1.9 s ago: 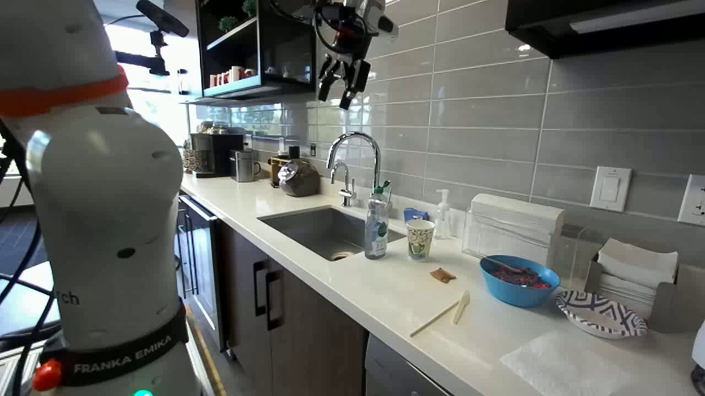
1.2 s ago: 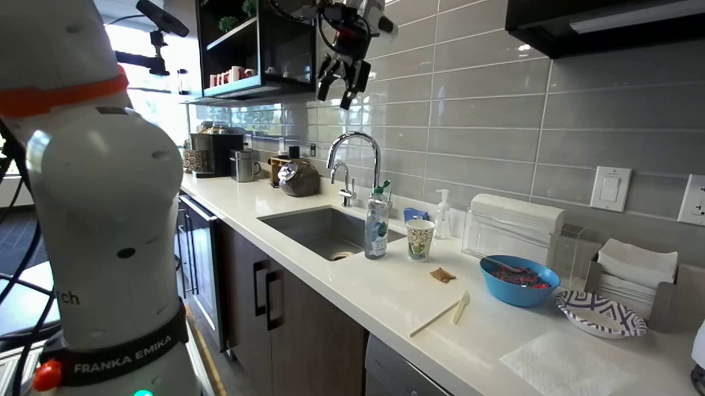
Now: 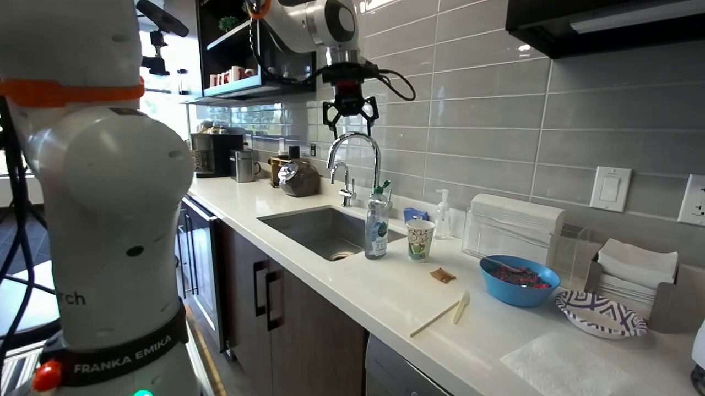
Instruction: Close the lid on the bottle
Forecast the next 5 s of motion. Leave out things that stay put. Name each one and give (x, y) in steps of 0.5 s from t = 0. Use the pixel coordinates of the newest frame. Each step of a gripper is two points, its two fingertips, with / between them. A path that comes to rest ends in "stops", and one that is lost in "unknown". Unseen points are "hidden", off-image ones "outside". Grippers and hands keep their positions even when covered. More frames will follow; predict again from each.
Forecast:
gripper: (369, 135)/(339, 139) (378, 154)/(351, 162) (379, 156)/(353, 164) (386, 166)/(361, 175) (389, 174)/(365, 184) (392, 179)/(369, 189) (393, 181)/(370, 191) (394, 183)/(373, 193) (393, 184)/(378, 191) (392, 184)/(380, 190) (391, 182)/(382, 187)

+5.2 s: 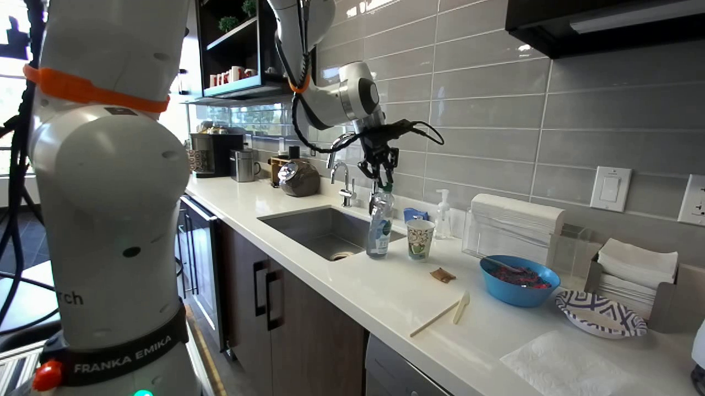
gripper: (391, 182)/(382, 187) (391, 182)/(378, 188) (385, 179)/(359, 186) (384, 171)/(361, 174) (381, 173)/(374, 174) (379, 178)/(379, 178) stops

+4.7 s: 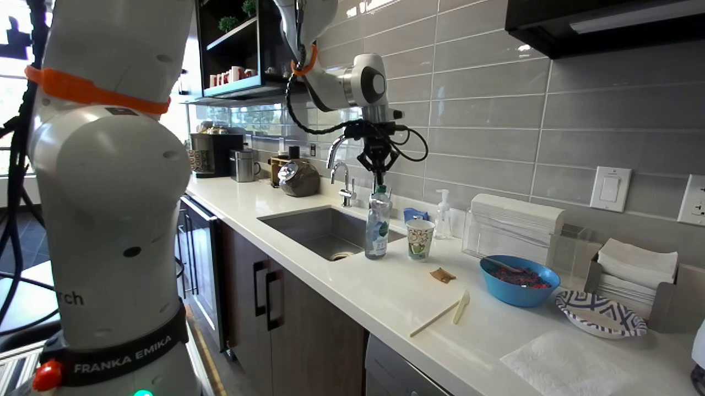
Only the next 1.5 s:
gripper: (382, 183)/(382, 183) (382, 175)/(381, 175) (383, 150)/(368, 150) (392, 130)/(363, 128)

